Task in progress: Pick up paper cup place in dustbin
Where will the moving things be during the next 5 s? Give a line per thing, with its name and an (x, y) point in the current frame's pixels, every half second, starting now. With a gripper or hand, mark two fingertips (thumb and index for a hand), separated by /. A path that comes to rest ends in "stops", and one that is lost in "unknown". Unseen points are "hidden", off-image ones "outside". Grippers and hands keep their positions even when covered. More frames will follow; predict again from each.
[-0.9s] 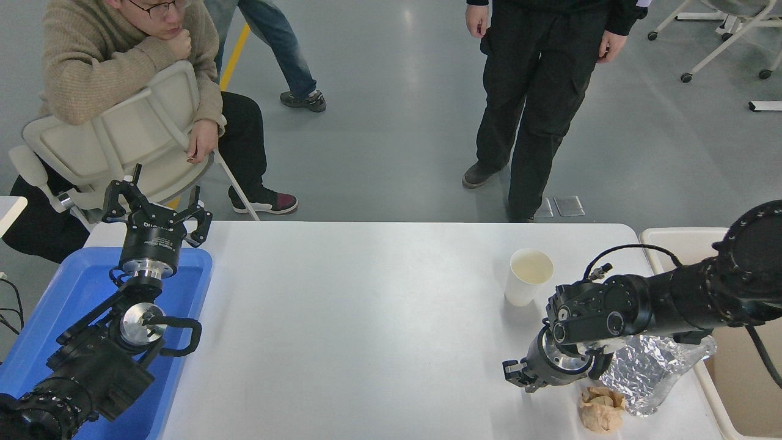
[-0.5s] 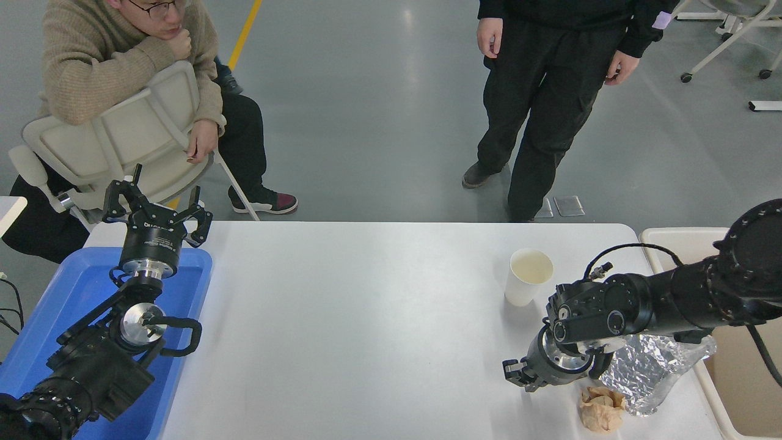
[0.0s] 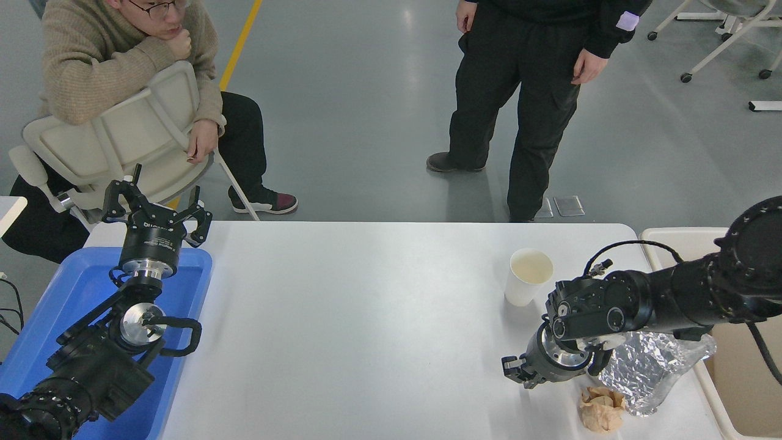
standing person's left hand: (469, 28)/(464, 33) outside outside outside outside outside outside outside outside outside (13, 4)/(9, 7)
standing person's right hand: (575, 76)/(573, 83) (472, 40)/(472, 53) (366, 26)/(371, 35) (278, 13)/(286, 20) outside outside outside outside outside outside outside
robot's right gripper: (529, 386)/(529, 386) (529, 381)/(529, 381) (507, 378)/(556, 380) (513, 344)/(565, 352) (527, 307)/(587, 313) (549, 229)/(616, 237) (566, 200)/(637, 208) (558, 204)/(618, 210) (548, 232)/(599, 238) (535, 262)/(580, 270) (532, 267)/(562, 275)

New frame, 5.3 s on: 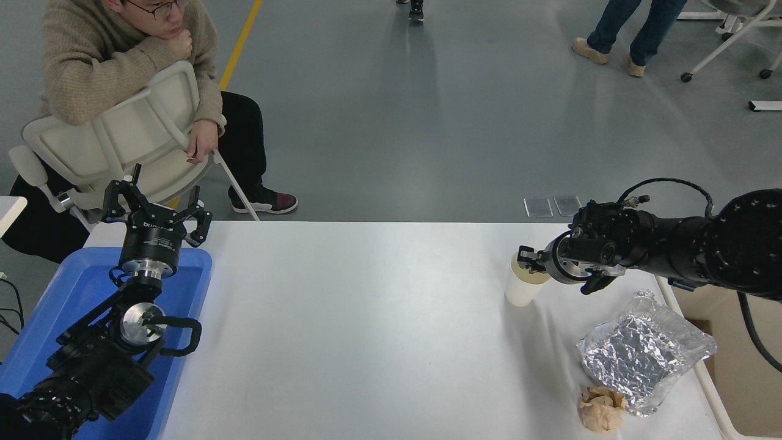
white paper cup: (528, 276) (531, 273) (537, 267) (562, 186) (606, 169) (691, 205) (767, 264) hidden (777, 323) (725, 391) hidden
standing person's left hand: outside outside (248, 7)/(243, 11) outside (337, 17)/(332, 21) (354, 26)/(348, 29) outside outside outside outside outside
robot's right gripper: (541, 272)/(549, 275) (541, 281)/(541, 281) (560, 264)/(560, 264) (590, 185)/(590, 185) (620, 149)/(620, 149) (723, 196)/(723, 196) outside outside outside outside (776, 296)/outside

